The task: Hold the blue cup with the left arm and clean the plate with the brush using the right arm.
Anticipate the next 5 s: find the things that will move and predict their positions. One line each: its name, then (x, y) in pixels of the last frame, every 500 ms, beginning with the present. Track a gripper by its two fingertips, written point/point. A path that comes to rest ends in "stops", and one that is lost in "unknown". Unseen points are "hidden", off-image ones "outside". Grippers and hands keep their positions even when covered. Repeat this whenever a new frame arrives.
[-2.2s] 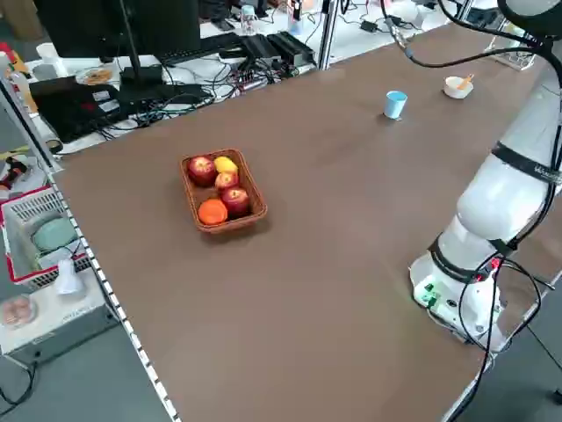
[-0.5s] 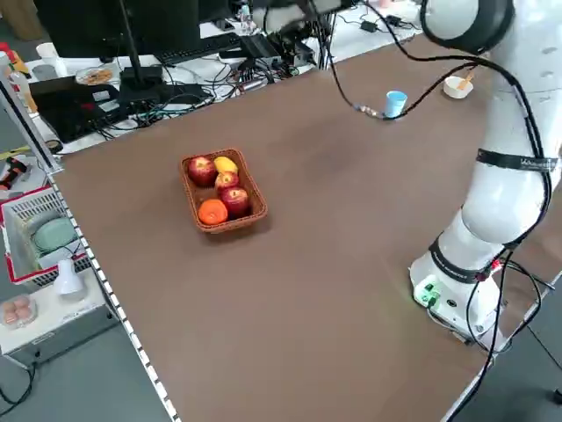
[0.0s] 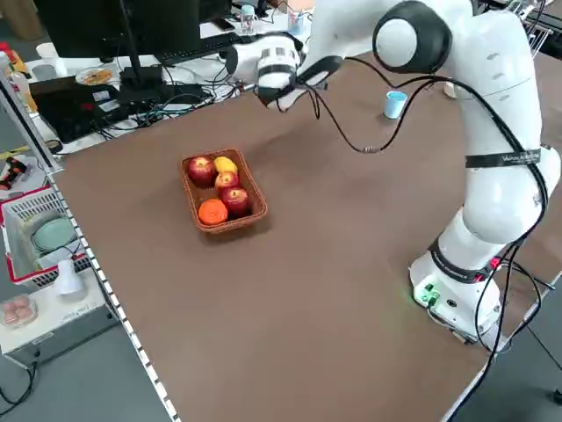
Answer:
left gripper: (294, 81)/(314, 91) (324, 91)/(342, 103) (346, 96)/(363, 109) (363, 97)/(379, 111) (377, 98)/(393, 113) (385, 99)/(401, 113) (386, 99)/(401, 113) (387, 99)/(402, 113) (388, 99)/(402, 112) stops
right gripper: outside (477, 60)/(487, 68) (475, 62)/(485, 70) (472, 67)/(482, 75) (468, 70)/(479, 78) (465, 71)/(476, 80) stops

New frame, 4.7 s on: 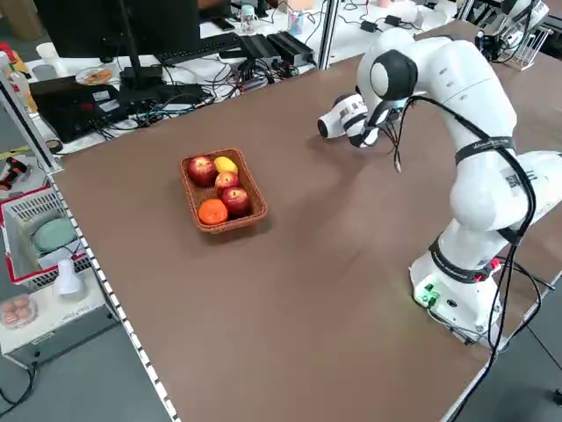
right gripper: (467, 74)/(472, 78) (467, 74)/(472, 78) (467, 74)/(472, 78) (467, 74)/(472, 78) (467, 74)/(472, 78) (468, 69)/(474, 73) (471, 60)/(476, 64) (474, 43)/(479, 47) (473, 31)/(478, 35) (456, 38)/(461, 42) (440, 45)/(445, 49)

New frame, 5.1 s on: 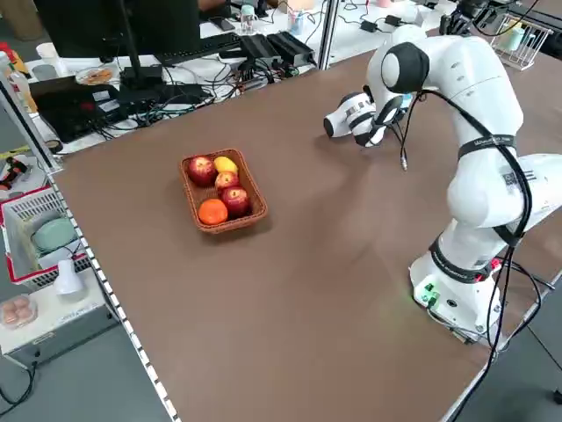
right gripper: (436, 47)/(442, 50) (431, 52)/(436, 55) (425, 57)/(431, 60) (420, 62)/(425, 65) (415, 71)/(421, 74) (413, 76)/(418, 80) (412, 79)/(417, 82) (412, 76)/(418, 79) (413, 73)/(418, 77) (412, 79)/(417, 82) (412, 83)/(417, 86)

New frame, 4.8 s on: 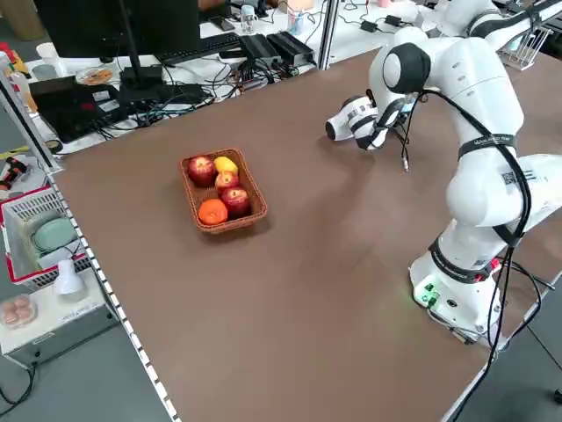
right gripper: (412, 82)/(417, 85) (412, 84)/(417, 87) (412, 83)/(417, 87) (412, 79)/(417, 82) (412, 75)/(417, 78) (412, 74)/(417, 77) (417, 57)/(422, 60) (424, 36)/(429, 39) (435, 19)/(440, 21) (442, 17)/(447, 19) (447, 19)/(453, 21)

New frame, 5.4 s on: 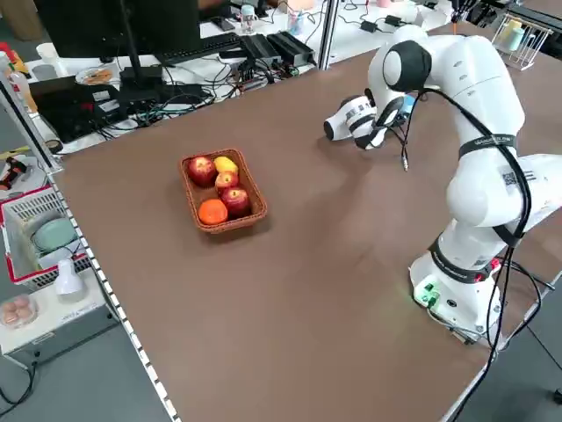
brush with orange handle: (454, 32) hidden hidden hidden hidden hidden hidden (465, 74) stops
left gripper: (394, 100)/(409, 115) (390, 101)/(406, 116) (387, 102)/(402, 117) (383, 103)/(399, 119) (364, 100)/(380, 115) (346, 96)/(362, 111) (327, 91)/(346, 104) (310, 80)/(331, 91) (296, 65)/(319, 73) (286, 59)/(310, 66) (279, 55)/(303, 61)
right gripper: (451, 20)/(458, 22) (454, 25)/(460, 28) (457, 31)/(463, 33) (460, 36)/(465, 39) (462, 44)/(467, 47) (464, 53)/(469, 56) (465, 59)/(470, 63) stops

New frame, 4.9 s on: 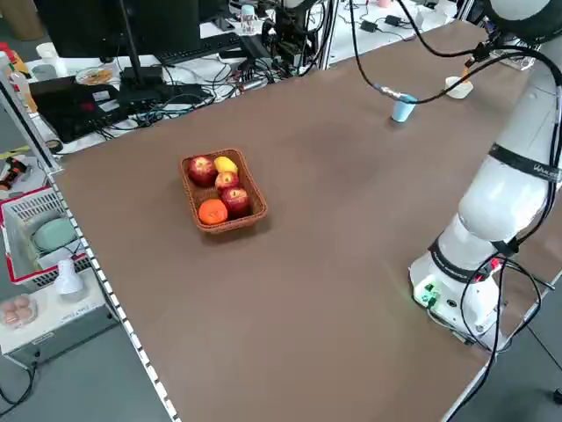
left gripper: (279, 57)/(304, 63) (277, 45)/(302, 50) (276, 37)/(301, 41) outside outside outside outside outside outside outside outside
right gripper: (465, 63)/(470, 67) (464, 64)/(469, 67) (464, 66)/(469, 69) (465, 69)/(470, 73) (466, 73)/(471, 77) (466, 74)/(472, 79) (465, 72)/(473, 80) (465, 69)/(474, 78) (466, 67)/(475, 76) (467, 63)/(476, 74) (469, 59)/(479, 69)

